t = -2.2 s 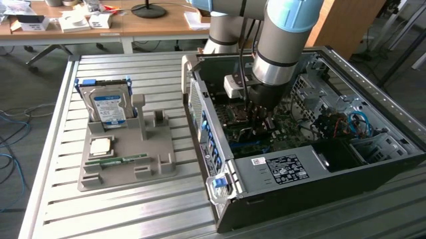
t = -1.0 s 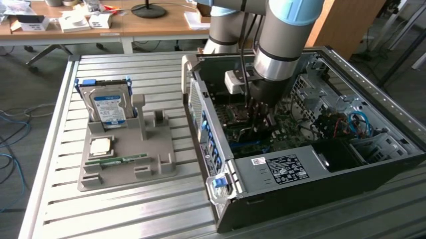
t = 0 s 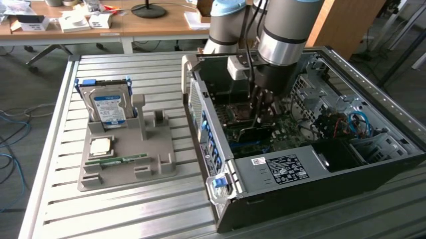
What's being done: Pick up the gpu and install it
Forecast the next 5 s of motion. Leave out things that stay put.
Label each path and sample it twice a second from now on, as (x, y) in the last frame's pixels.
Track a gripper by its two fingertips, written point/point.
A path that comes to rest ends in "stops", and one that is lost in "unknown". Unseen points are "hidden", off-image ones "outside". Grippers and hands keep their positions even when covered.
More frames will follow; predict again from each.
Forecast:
gripper: (254, 117)/(258, 124) (255, 112)/(259, 120) (256, 109)/(260, 117) (258, 106)/(262, 114) (258, 104)/(262, 112) (258, 104)/(262, 112) (258, 104)/(262, 112) (259, 106)/(261, 110) (260, 108)/(260, 108) stops

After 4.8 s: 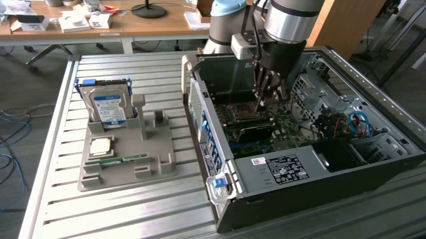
gripper: (260, 109)/(260, 109) (259, 112)/(259, 112) (257, 115)/(258, 115) (256, 117)/(256, 118) (256, 118)/(256, 118) (253, 119)/(253, 119) (251, 120)/(251, 120) (250, 121)/(250, 122) stops

